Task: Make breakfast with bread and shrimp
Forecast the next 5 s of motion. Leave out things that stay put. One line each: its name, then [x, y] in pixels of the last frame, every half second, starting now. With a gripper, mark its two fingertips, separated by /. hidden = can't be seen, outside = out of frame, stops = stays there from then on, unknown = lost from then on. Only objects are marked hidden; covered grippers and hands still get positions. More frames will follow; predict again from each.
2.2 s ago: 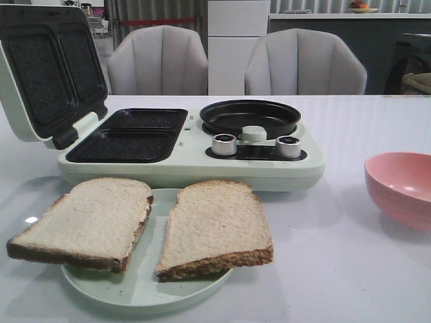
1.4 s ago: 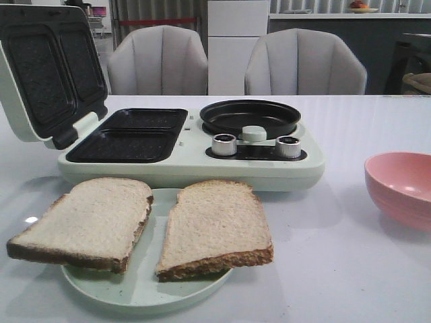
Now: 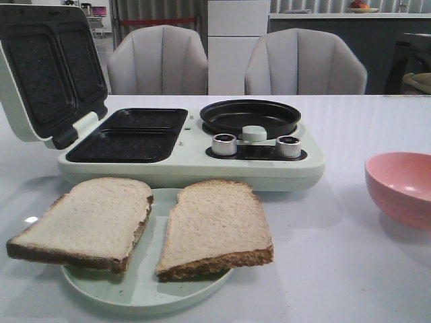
bread slice with dark crust: [84, 224] [84, 224] [84, 224] [84, 224] [84, 224] [85, 222] [87, 206] [97, 122] [125, 72] [146, 74] [147, 95]
robot's left gripper: outside outside outside outside [53, 187]/[41, 257] [73, 196]/[62, 252] [64, 203]/[62, 225] [28, 48]/[34, 71] [88, 25]/[93, 43] [131, 51]/[135, 63] [133, 66]/[138, 85]

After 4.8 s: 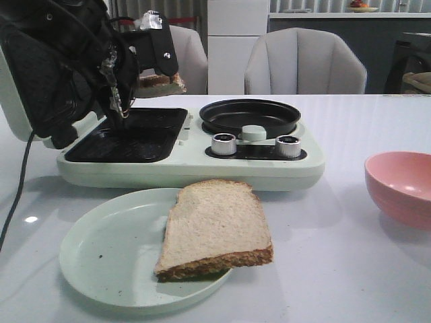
bread slice with dark crust: [150, 86] [144, 106] [143, 109] stops
bread slice with golden crust: [215, 229] [215, 229] [215, 229] [215, 229] [215, 229] [215, 229] [215, 229] [215, 229] [213, 230] [219, 223] [219, 146]
robot's left gripper: [134, 61]/[138, 72] [129, 59]/[138, 89] [111, 46]/[121, 80] [71, 61]/[97, 100] outside outside outside stops
robot's right gripper: outside outside outside outside outside outside [376, 166]/outside [251, 207]/[296, 230] [227, 215]/[261, 232] [234, 213]/[252, 222] [231, 103]/[249, 115]

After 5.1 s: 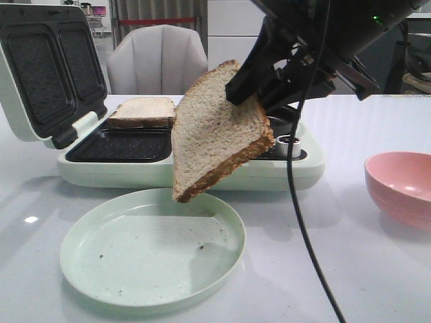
bread slice with golden crust: [218, 131] [136, 101] [119, 119] [127, 130] stops
robot's right gripper: [230, 95]/[247, 107] [152, 73]/[167, 84] [134, 97]/[151, 109] [144, 99]/[173, 118] [225, 50]/[261, 58] [374, 30]/[413, 30] outside outside stops

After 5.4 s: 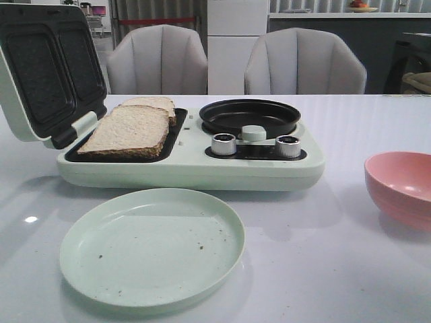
mint green sandwich maker lid: [50, 74] [53, 72] [99, 86] [123, 110] [126, 114] stops
robot's left gripper: outside [0, 31]/[6, 26] [51, 15]/[56, 9] outside outside outside outside stops

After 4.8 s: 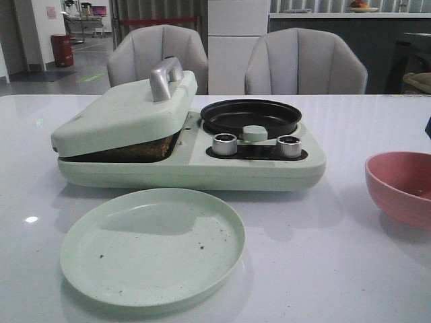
pink bowl: [412, 190] [409, 184] [398, 148] [333, 46] [291, 16] [283, 2] [281, 4] [283, 10] [339, 7] [412, 104] [407, 169]
pale pink shrimp: hidden hidden [394, 157] hidden [277, 44] [281, 9] hidden [210, 112] stops
red-tailed shrimp: hidden hidden [409, 159] hidden [284, 44] [286, 8] hidden [272, 118] stops
robot's right gripper: outside outside outside [365, 3]/outside outside outside outside outside outside outside outside

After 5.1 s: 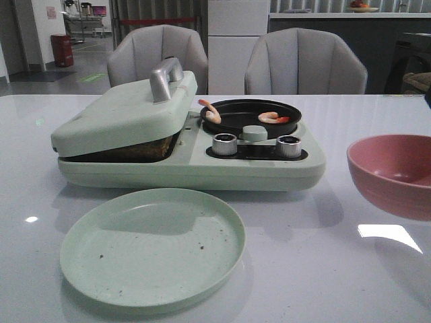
pink bowl: [404, 176] [407, 203] stops

